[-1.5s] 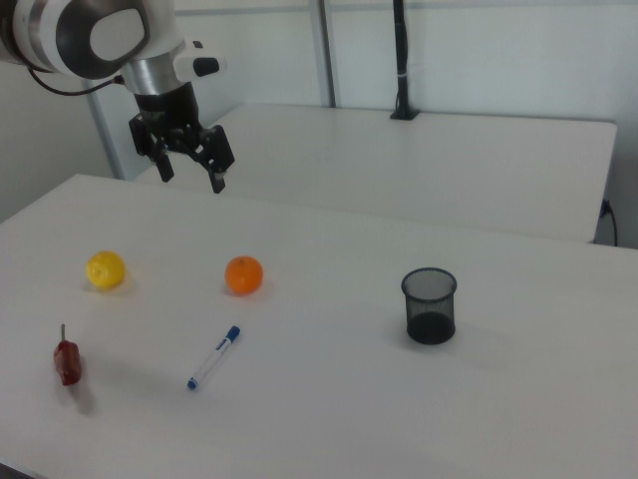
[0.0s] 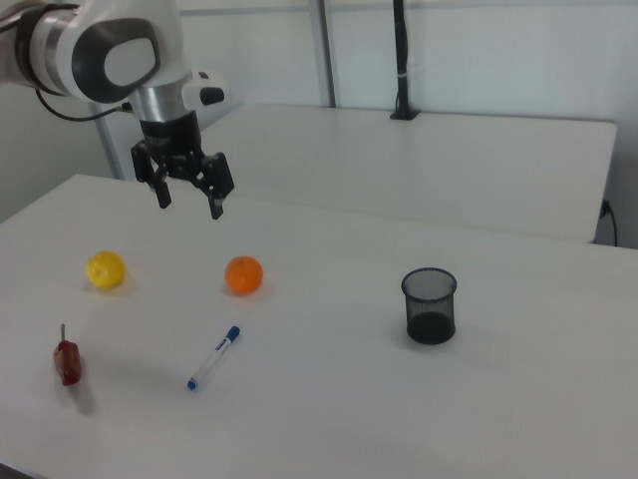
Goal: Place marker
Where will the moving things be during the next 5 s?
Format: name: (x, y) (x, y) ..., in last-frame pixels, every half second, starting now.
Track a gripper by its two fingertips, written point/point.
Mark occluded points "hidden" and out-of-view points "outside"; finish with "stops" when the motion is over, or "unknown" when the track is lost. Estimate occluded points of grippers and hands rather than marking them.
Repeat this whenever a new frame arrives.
blue and white marker: (213, 357) (213, 357) (213, 357) (213, 357) (213, 357) (213, 357) (217, 359) (221, 362) (216, 330) (210, 290) (193, 240)
gripper: (217, 217)/(170, 208) (212, 253)/(165, 242) (212, 291)/(166, 280) (225, 318)/(180, 309) (238, 332)/(197, 323) (252, 345)/(214, 339) (246, 349)/(227, 346) (242, 349)/(235, 348) (241, 338)/(234, 337) (231, 281)/(224, 279) (207, 221)/(200, 219)

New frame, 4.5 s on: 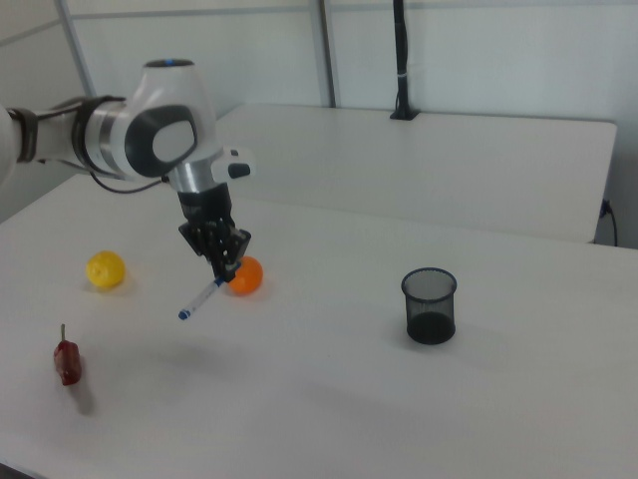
blue and white marker: (210, 290) (193, 240) (233, 217) (317, 215) (401, 214) (422, 234) (429, 260) (436, 285) (435, 292) (432, 294) (431, 295)
gripper: (231, 281)/(224, 279) (207, 221)/(200, 219) (242, 195)/(235, 192) (350, 179)/(343, 177) (425, 193)/(417, 190) (452, 204)/(445, 201) (456, 232)/(449, 228) (458, 249)/(442, 240) (464, 243)/(427, 222) (422, 224)/(384, 199) (318, 208)/(280, 179)

